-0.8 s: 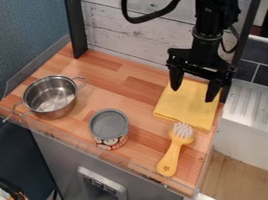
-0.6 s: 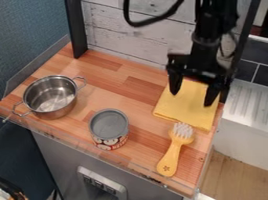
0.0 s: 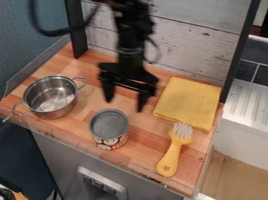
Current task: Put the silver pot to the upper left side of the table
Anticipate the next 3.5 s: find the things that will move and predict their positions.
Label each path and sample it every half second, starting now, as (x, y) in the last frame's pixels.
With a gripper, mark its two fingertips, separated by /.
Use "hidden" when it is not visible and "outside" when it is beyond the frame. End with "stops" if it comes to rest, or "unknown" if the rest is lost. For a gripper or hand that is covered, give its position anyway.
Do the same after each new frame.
silver pot: (50, 97) (50, 97) (50, 97) (50, 97) (50, 99) (53, 94) (69, 57) (82, 63)
black robot gripper: (108, 102)/(139, 112) (74, 101)/(104, 109) (58, 106)/(88, 111) (57, 110)/(81, 115) (65, 108)/(79, 111) (74, 97)/(79, 100) (88, 60)/(93, 63) (100, 65)/(104, 67)

